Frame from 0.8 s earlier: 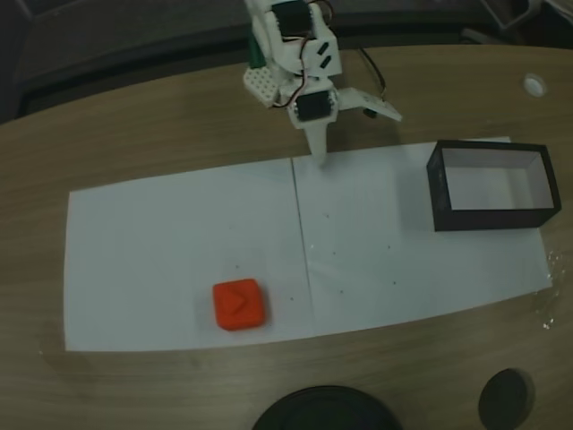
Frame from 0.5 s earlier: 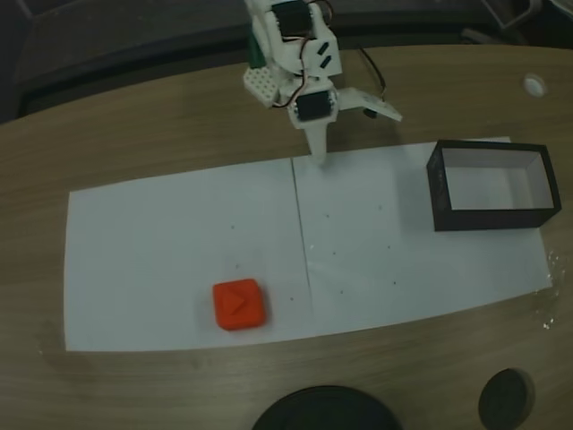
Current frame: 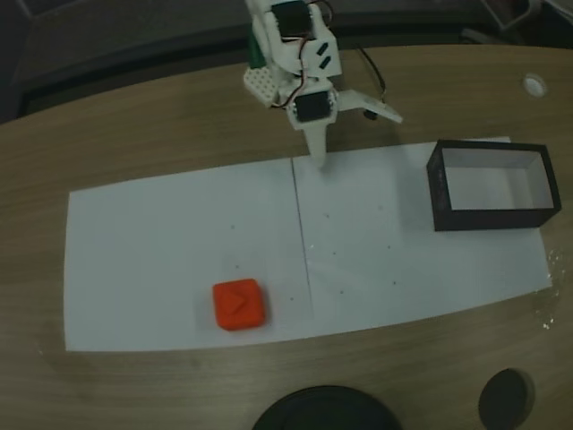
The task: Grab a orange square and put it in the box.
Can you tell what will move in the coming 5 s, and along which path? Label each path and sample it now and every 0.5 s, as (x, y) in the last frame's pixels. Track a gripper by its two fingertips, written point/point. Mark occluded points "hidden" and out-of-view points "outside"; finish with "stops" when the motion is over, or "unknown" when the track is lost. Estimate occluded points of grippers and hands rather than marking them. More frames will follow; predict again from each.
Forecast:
orange cube: (239, 305) (239, 305) (239, 305) (239, 305) (239, 305) (244, 296) (260, 283) (422, 168) (519, 125) (515, 167) (506, 171)
gripper: (320, 164)/(320, 164) (292, 170)/(279, 171) (287, 169)/(275, 173) (272, 225)/(262, 287) (252, 257)/(239, 333) (258, 269)/(256, 302) (274, 256)/(275, 287) (493, 99)/(525, 102) (512, 117)/(539, 120) (506, 149)/(531, 156) (492, 145)/(539, 162)

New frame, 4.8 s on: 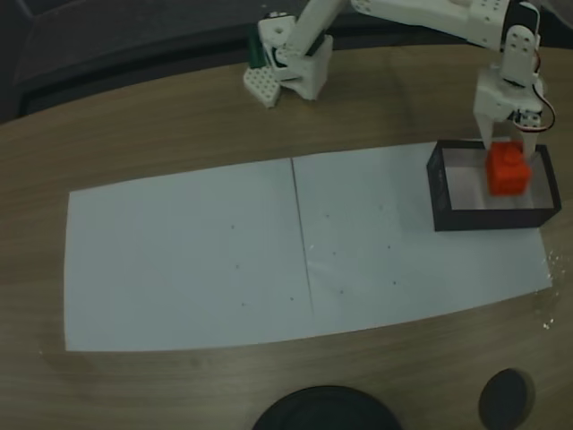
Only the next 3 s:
orange cube: (508, 168) (503, 176) (499, 183) (495, 190) stops
gripper: (500, 148)/(526, 156) (495, 148)/(533, 161) (384, 128)/(384, 128) outside outside (301, 69)/(301, 69) (307, 182)/(307, 182)

